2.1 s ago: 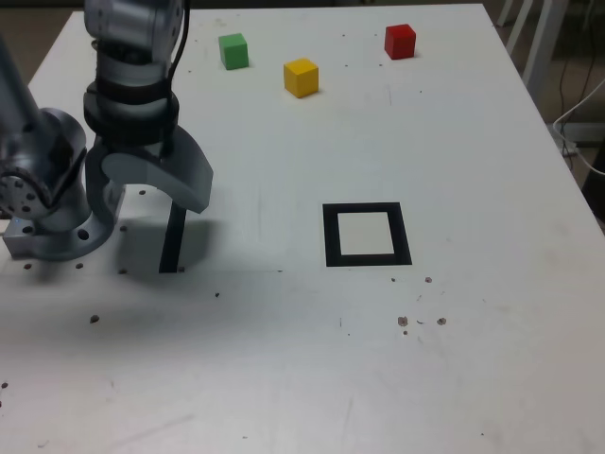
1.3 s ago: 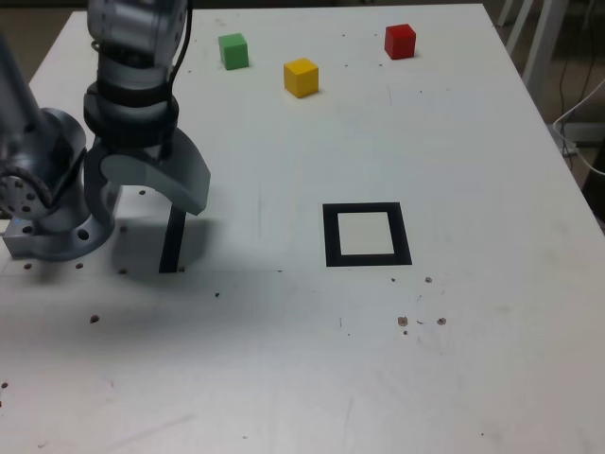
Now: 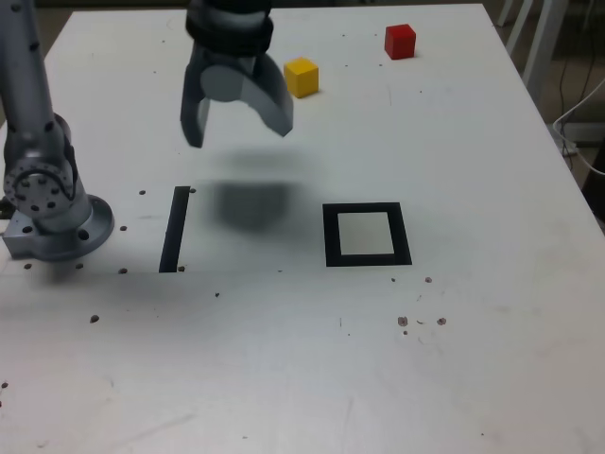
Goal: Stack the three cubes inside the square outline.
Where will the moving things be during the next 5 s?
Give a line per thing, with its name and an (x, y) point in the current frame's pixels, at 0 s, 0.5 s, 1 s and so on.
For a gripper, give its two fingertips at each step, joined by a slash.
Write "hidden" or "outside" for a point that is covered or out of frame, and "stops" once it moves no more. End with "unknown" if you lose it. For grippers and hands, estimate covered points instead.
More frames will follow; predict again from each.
gripper: (281, 155)/(204, 137) (314, 123)/(239, 107) (348, 90)/(279, 73) (379, 61)/(313, 51) (401, 51)/(338, 47) (423, 44)/(362, 47) (428, 48)/(368, 54) (419, 62)/(362, 68) (425, 57)/(368, 65) (430, 51)/(374, 61) (445, 38)/(390, 52)

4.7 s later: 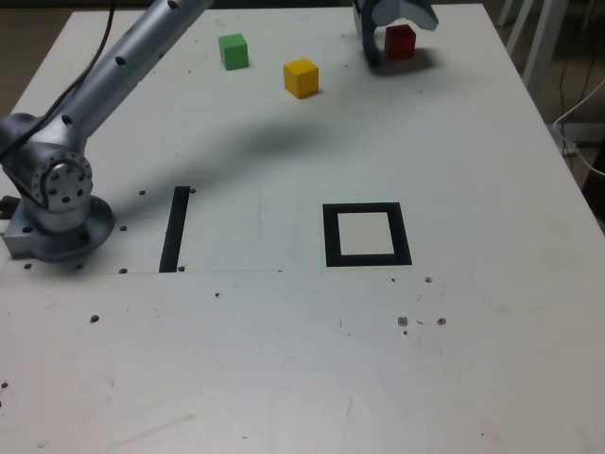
red cube: (400, 42) (400, 42) (400, 42) (395, 42) (389, 39) (389, 30) (376, 32) (363, 35) (349, 48) (341, 96) (346, 140)
gripper: (437, 46)/(381, 57) (437, 42)/(389, 54) (413, 52)/(389, 57) (408, 55)/(390, 59) (404, 53)/(386, 55) (413, 34)/(393, 35) (430, 16)/(408, 17) (401, 19)/(377, 18) (368, 68)/(342, 65) (361, 117)/(332, 114) (367, 160)/(338, 158)

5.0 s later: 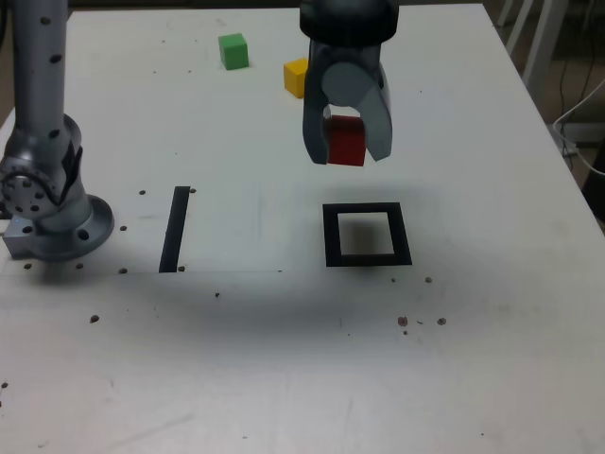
red cube: (346, 140) (348, 177) (358, 204) (361, 216) (363, 219) (370, 223) stops
gripper: (367, 160)/(338, 158) (366, 197)/(338, 196) (374, 225)/(345, 223) (382, 236)/(355, 235) (384, 236)/(354, 236) (430, 237)/(351, 235) (422, 210)/(341, 212) (383, 160)/(304, 165) (347, 114)/(273, 120) (338, 72)/(270, 80) (338, 59)/(277, 67)

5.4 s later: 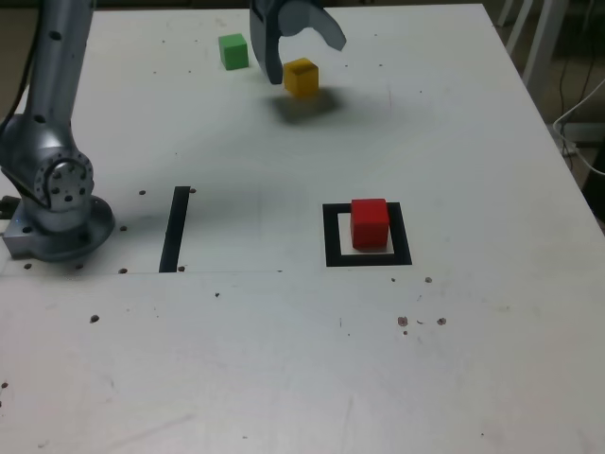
yellow cube: (301, 78) (301, 78) (302, 78) (302, 78) (302, 79) (300, 76) (300, 83) (308, 102) (321, 129) (336, 155) (357, 179)
gripper: (338, 74)/(278, 80) (337, 75)/(280, 81) (343, 80)/(291, 85) (325, 90)/(292, 93) (310, 93)/(292, 94) (311, 89)/(292, 90) (311, 91)/(289, 92) (323, 116)/(298, 115) (334, 150)/(307, 147) (352, 176)/(323, 173) (373, 198)/(344, 195)

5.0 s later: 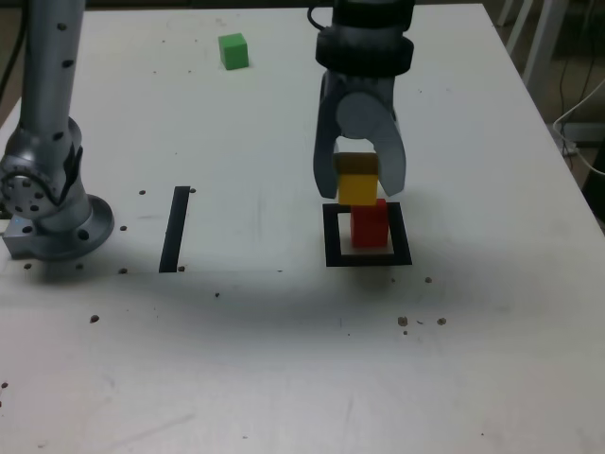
yellow cube: (357, 179) (370, 190) (372, 194) (373, 196) stops
gripper: (373, 198)/(344, 195) (387, 211)/(359, 208) (388, 215)/(360, 212) (436, 219)/(357, 209) (430, 214)/(349, 205) (384, 140)/(303, 141) (326, 91)/(253, 94) (281, 71)/(215, 71) (259, 59)/(198, 55) (265, 53)/(205, 47) (267, 58)/(209, 53)

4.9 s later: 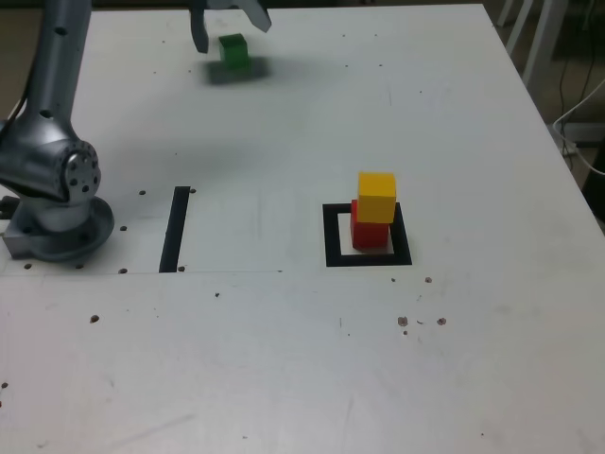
green cube: (233, 51) (233, 51) (233, 51) (230, 52) (237, 53) (253, 54) (274, 68) (299, 88) (324, 109) (349, 136) (363, 152)
gripper: (267, 55)/(209, 50) (266, 66)/(216, 61) (241, 70)/(221, 69) (240, 71)/(221, 69) (245, 67)/(225, 65) (264, 71)/(242, 68) (288, 90)/(264, 86) (308, 107)/(281, 102) (338, 137)/(310, 129) (366, 166)/(336, 159) (377, 181)/(347, 174)

